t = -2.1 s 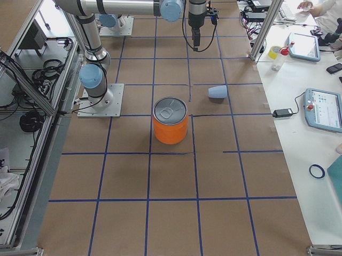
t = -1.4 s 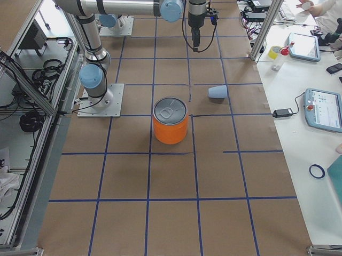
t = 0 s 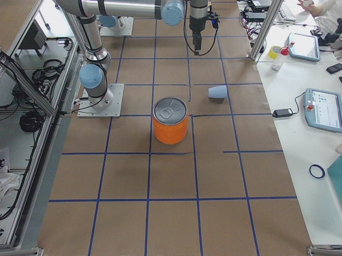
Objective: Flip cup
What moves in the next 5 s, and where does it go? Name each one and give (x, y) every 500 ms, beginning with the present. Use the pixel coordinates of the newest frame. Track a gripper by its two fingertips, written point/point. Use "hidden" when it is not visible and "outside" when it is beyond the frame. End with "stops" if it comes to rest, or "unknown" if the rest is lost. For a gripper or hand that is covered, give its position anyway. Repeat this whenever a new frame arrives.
light blue cup: (217, 92) (217, 92) (217, 92) (217, 92) (217, 92) (218, 92) (218, 85) (213, 61) (206, 49) (201, 45) (197, 43)
robot's right gripper: (195, 46)/(196, 56) (200, 58)/(203, 68) (211, 72)/(214, 82) (216, 80)/(217, 91) (217, 86)/(216, 97) (219, 90)/(219, 101) (221, 85)/(222, 94) (215, 60)/(219, 67) (205, 47)/(212, 51) (196, 43)/(206, 42) (193, 45)/(202, 42)

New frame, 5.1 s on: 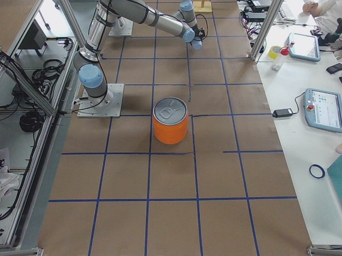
robot's left gripper: outside outside outside outside outside outside outside (192, 9)/(194, 14) (197, 25)/(199, 27) (197, 37)/(199, 36) (198, 41)/(199, 40)
robot's right gripper: (192, 45)/(202, 42) (191, 47)/(200, 45) (189, 47)/(198, 45) (189, 45)/(200, 43) (190, 38)/(202, 36) (201, 37)/(212, 39) (210, 45)/(215, 54) (193, 44)/(195, 54) (190, 42)/(191, 52) stops

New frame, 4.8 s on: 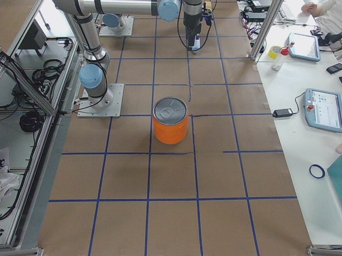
light blue cup: (196, 44) (199, 39) (204, 31) (209, 21) (206, 21) (203, 21) stops
robot's left gripper: (196, 40)/(198, 40) (200, 38)/(201, 38) (211, 27)/(211, 27) (211, 21)/(211, 21) (206, 20)/(206, 21) (205, 19)/(204, 22) (206, 7)/(204, 14) outside/(197, 1) outside outside outside

